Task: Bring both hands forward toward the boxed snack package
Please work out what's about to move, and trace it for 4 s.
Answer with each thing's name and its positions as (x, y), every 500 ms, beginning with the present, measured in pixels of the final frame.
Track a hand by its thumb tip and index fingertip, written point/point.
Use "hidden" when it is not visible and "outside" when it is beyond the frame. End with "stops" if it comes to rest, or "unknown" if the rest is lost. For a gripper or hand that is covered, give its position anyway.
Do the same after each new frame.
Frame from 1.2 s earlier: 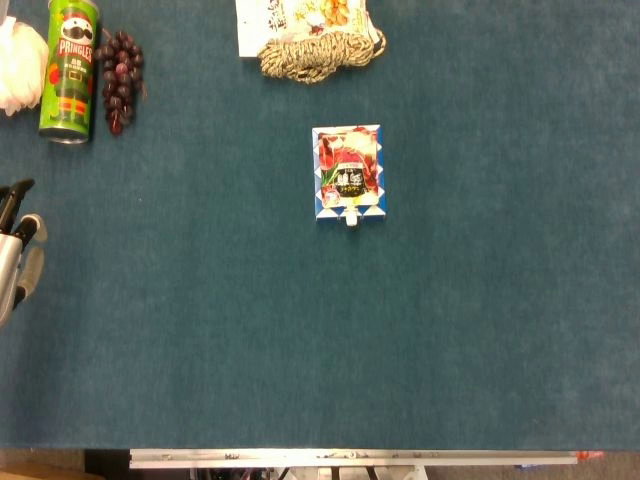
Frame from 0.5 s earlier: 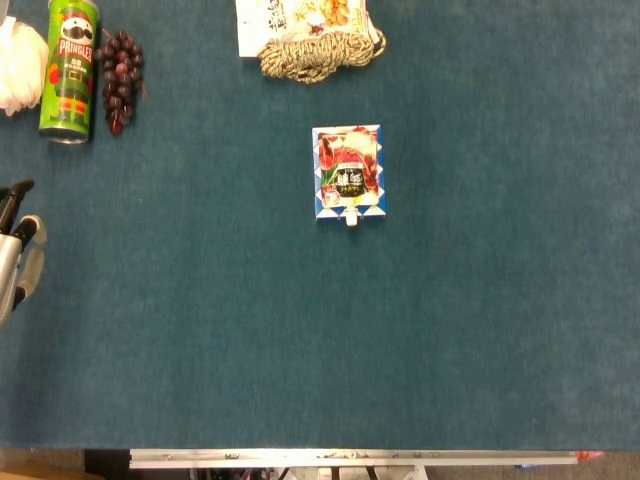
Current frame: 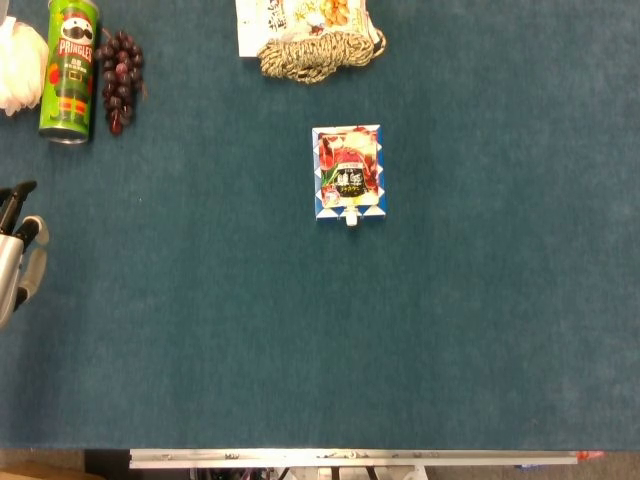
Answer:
left robot hand: (40, 252)/(44, 241) (43, 250)/(54, 215) (31, 248)/(50, 181) (28, 247)/(50, 174) (29, 247)/(51, 174) (31, 247)/(53, 175) (65, 270)/(101, 200) (91, 310)/(143, 240) (81, 356)/(150, 290)
right robot hand: outside outside outside outside outside outside (624, 282)/(580, 207) (559, 337)/(477, 305) (545, 371)/(458, 354)

